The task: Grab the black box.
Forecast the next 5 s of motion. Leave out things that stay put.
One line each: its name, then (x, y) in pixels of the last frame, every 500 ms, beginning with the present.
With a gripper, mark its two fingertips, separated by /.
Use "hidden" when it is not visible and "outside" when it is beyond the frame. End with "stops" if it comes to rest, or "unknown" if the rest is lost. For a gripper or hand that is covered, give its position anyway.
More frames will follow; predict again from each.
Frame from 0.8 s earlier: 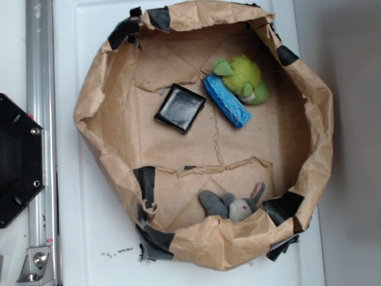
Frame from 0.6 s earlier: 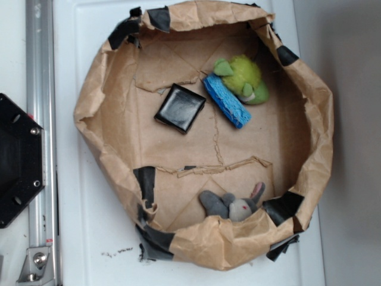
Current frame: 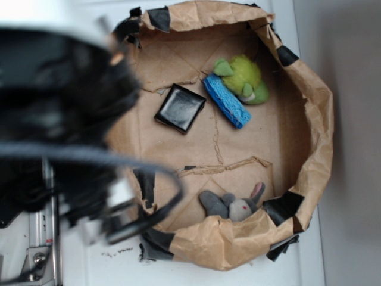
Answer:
black box: (180, 108) hidden (180, 108) hidden hidden hidden (180, 108) (185, 110) (181, 116) (167, 116) (159, 108)
robot gripper: (63, 149)/(89, 101) (167, 121)/(191, 77) (186, 115)/(208, 75) (187, 118)/(208, 80) (176, 127)/(196, 88) (164, 129)/(185, 91) (165, 116)/(186, 80) (179, 121)/(200, 89) (177, 127)/(197, 100) (164, 127)/(185, 99) (157, 121)/(180, 90)

